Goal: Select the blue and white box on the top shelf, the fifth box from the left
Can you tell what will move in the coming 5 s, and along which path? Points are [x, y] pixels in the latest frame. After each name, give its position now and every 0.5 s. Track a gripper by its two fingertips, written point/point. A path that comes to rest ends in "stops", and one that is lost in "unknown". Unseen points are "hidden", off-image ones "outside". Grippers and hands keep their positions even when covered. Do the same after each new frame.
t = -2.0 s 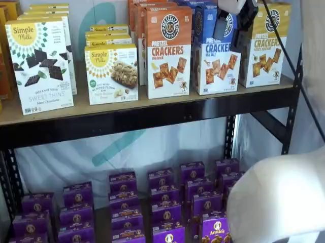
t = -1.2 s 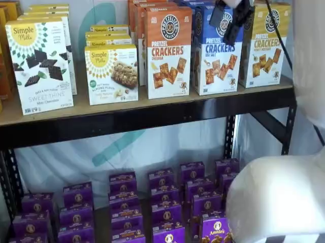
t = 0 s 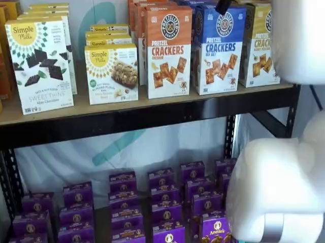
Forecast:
black two-finger gripper: [207, 0]/[219, 13] [206, 0]/[217, 16] [207, 0]/[219, 18] [209, 0]/[221, 18] [210, 0]/[222, 16] [211, 0]/[223, 13] [212, 0]/[224, 11] [212, 2]/[224, 18] [211, 4]/[223, 19] [210, 0]/[222, 11] [210, 0]/[222, 4]

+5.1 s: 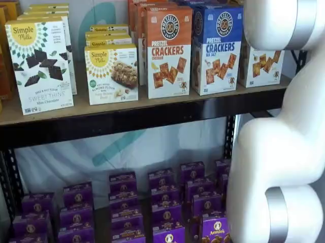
black two-finger gripper: [210, 0]/[222, 4] [210, 0]/[222, 6] [210, 0]/[223, 7] [210, 0]/[223, 12] [210, 4]/[222, 18] [209, 4]/[221, 19] [209, 3]/[220, 17] [209, 6]/[221, 21] [210, 11]/[222, 26] [211, 14]/[223, 30] [211, 14]/[222, 30]

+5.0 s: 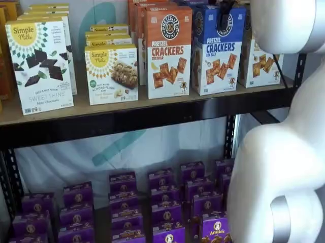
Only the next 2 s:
blue and white pretzel crackers box: [218, 50] [218, 49] [222, 48] [226, 48] [229, 47]
black two-finger gripper: [211, 14]/[222, 30] [215, 20]/[223, 29] [219, 17]/[228, 27] [224, 15]/[232, 24] [226, 13]/[235, 23]

